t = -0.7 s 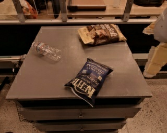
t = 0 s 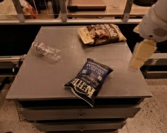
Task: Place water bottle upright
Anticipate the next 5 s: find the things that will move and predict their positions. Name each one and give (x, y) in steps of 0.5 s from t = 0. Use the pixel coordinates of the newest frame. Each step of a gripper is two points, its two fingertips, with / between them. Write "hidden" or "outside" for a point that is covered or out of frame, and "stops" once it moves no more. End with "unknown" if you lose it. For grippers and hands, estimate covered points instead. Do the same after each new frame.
clear plastic water bottle: (47, 51) (47, 51) (47, 51) (47, 51) (47, 51) (47, 51) (47, 51) (47, 51) (49, 49) (52, 43) (58, 33)
robot gripper with yellow fingers: (132, 69)/(134, 30) (99, 63)/(109, 30) (65, 56)/(84, 30) (37, 52)/(63, 30) (23, 57)/(49, 31) (23, 57)/(48, 34) (26, 56)/(49, 36) (33, 56)/(49, 41) (40, 54)/(50, 42) (45, 47)/(51, 38) (48, 35)/(53, 28)

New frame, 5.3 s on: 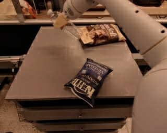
clear plastic water bottle: (66, 25) (80, 22) (94, 21) (108, 25) (117, 30) (121, 31) (123, 31) (123, 32) (123, 33) (123, 35) (123, 35)
robot gripper with yellow fingers: (55, 26)/(61, 20) (70, 22)/(74, 15) (86, 21)/(90, 12) (99, 25)/(103, 17) (110, 29)/(114, 22) (114, 28)/(119, 22) (117, 27)/(121, 22) (117, 29)/(121, 23) (116, 31)/(121, 25) (116, 32)/(121, 27) (116, 35)/(123, 27)

